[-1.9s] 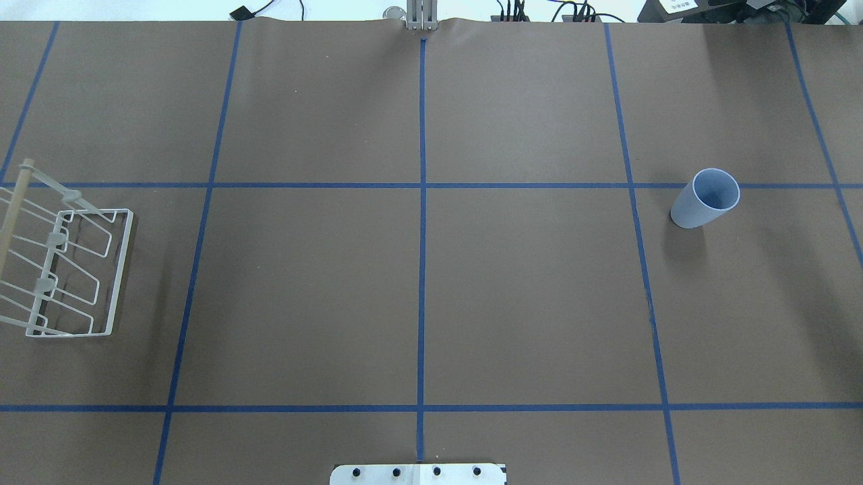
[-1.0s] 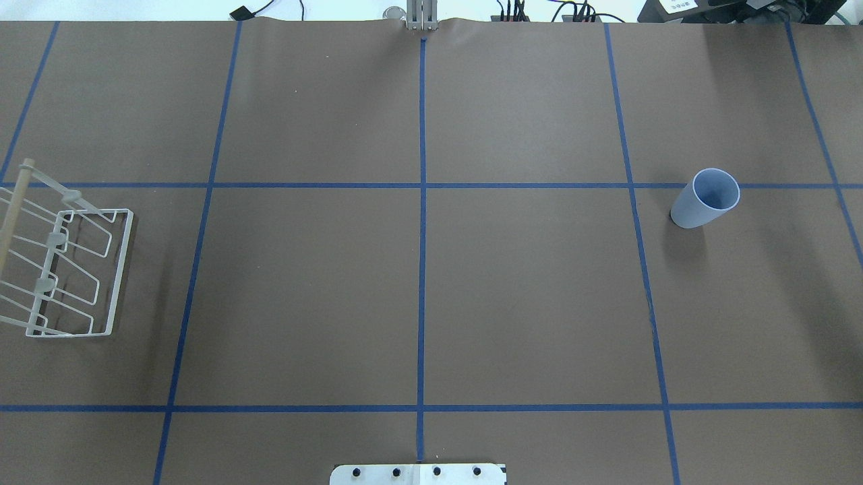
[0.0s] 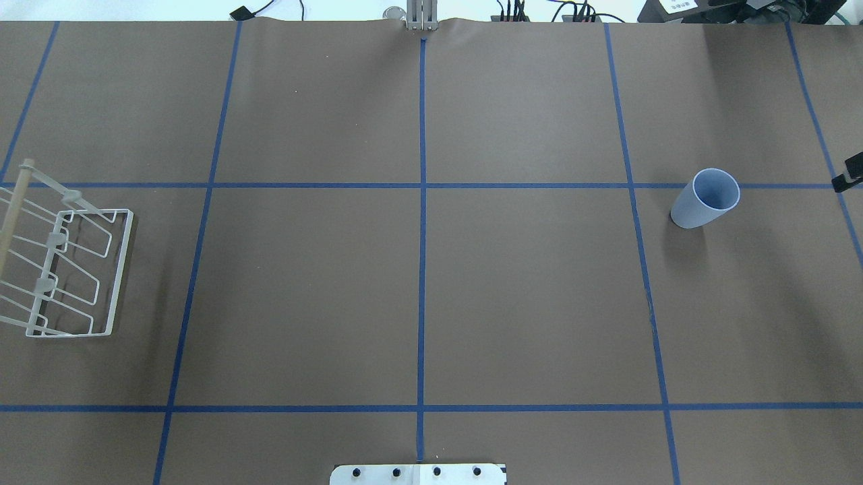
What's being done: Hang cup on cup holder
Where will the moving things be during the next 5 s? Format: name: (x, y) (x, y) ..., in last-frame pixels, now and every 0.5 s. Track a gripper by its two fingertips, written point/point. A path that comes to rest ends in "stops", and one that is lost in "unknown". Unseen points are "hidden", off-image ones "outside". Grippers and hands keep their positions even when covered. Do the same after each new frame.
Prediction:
light blue cup: (705, 198) (705, 198) (705, 198) (705, 198) (705, 197) (700, 189) (666, 153) (631, 122) (592, 125) (549, 135) (509, 148)
robot's left gripper: outside outside outside outside outside outside outside outside (18, 124)/(56, 99) (127, 124)/(154, 88) (220, 147)/(235, 104)
robot's right gripper: (838, 187)/outside (750, 202)/(801, 204) (723, 197)/(771, 198) (718, 201)/(761, 202) (725, 202)/(738, 202) (725, 188)/(727, 188) (694, 152)/(697, 153) (651, 130)/(653, 132) (619, 133)/(621, 135) (572, 153)/(573, 155) (527, 171)/(528, 173)

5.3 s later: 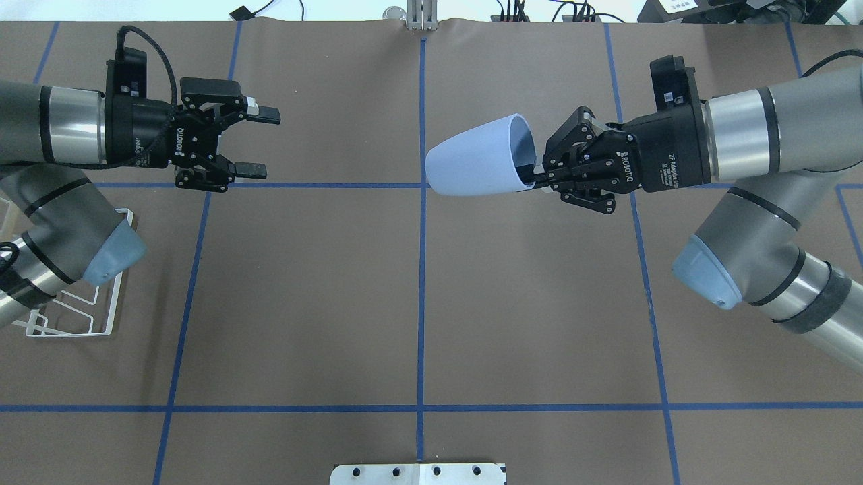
light blue cup: (481, 158) (467, 171) (446, 187) (422, 204) (405, 218) (398, 229) (394, 236) (395, 230) (382, 215) (330, 152) (257, 87)
robot's left gripper: (268, 167)/(280, 118) (305, 191)/(305, 133) (337, 223)/(323, 160) (348, 245)/(326, 178) (364, 262)/(339, 194) (374, 264)/(346, 195) (380, 265)/(355, 203) (380, 261)/(360, 210) (359, 245)/(339, 196) (300, 166)/(281, 117) (236, 111)/(236, 69)
robot's right gripper: (512, 180)/(513, 183) (492, 202)/(493, 204) (465, 228)/(466, 231) (452, 236)/(452, 239) (437, 248)/(438, 251) (431, 259)/(432, 262) (428, 258)/(429, 266) (437, 231)/(444, 275) (482, 184)/(487, 237) (570, 141)/(575, 182) (655, 109)/(667, 130)

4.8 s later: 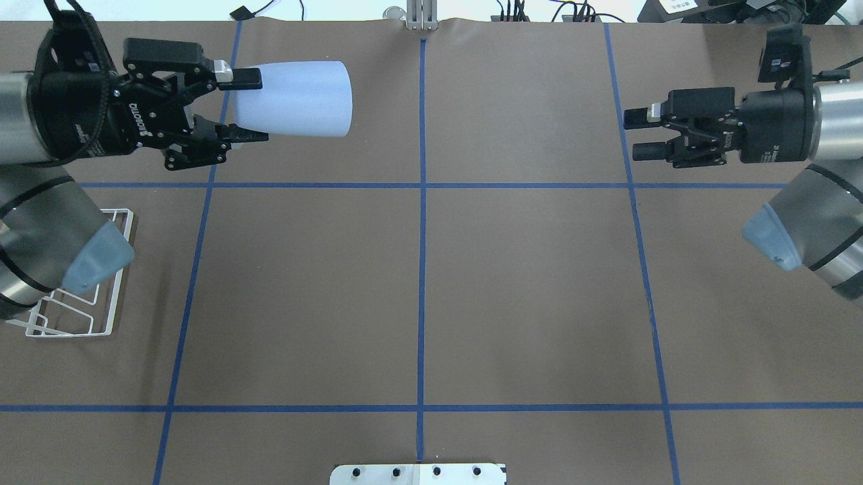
light blue cup: (295, 98) (208, 73) (160, 63) (81, 115) (59, 151) (54, 161) (54, 166) (51, 170) (52, 175) (58, 179) (65, 186)
robot's left gripper: (268, 129)/(261, 82) (176, 90)/(184, 54) (105, 82)/(128, 60) (44, 115)/(86, 107) (14, 149)/(63, 149) (14, 153)/(61, 152) (15, 157)/(61, 156) (15, 161)/(60, 159) (15, 167)/(59, 165) (22, 169)/(65, 167) (31, 178)/(72, 175)
robot's right gripper: (621, 122)/(630, 151) (705, 105)/(725, 114) (773, 111)/(806, 105) (810, 114)/(848, 100) (828, 124)/outside (834, 130)/outside (836, 141)/outside (847, 147)/outside (849, 150)/outside stops

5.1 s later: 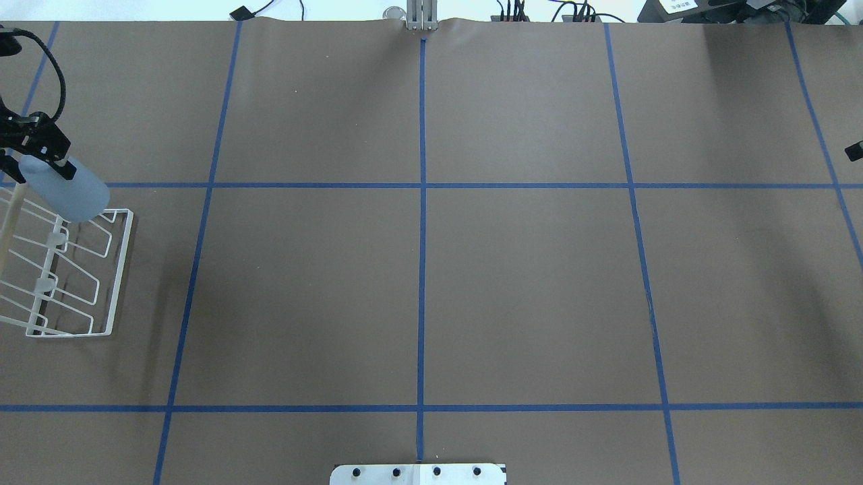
light blue cup: (66, 187) (71, 197) (74, 202) (81, 205) (91, 208) (100, 210) stops
robot's left gripper: (32, 179)/(73, 176) (39, 189)/(79, 186) (45, 193)/(84, 191) (36, 192)/(86, 190) (24, 178)/(77, 179) outside outside outside outside outside outside
robot's right gripper: (850, 155)/outside (849, 154)/outside (849, 154)/outside (849, 154)/outside (849, 150)/outside outside outside outside outside outside outside

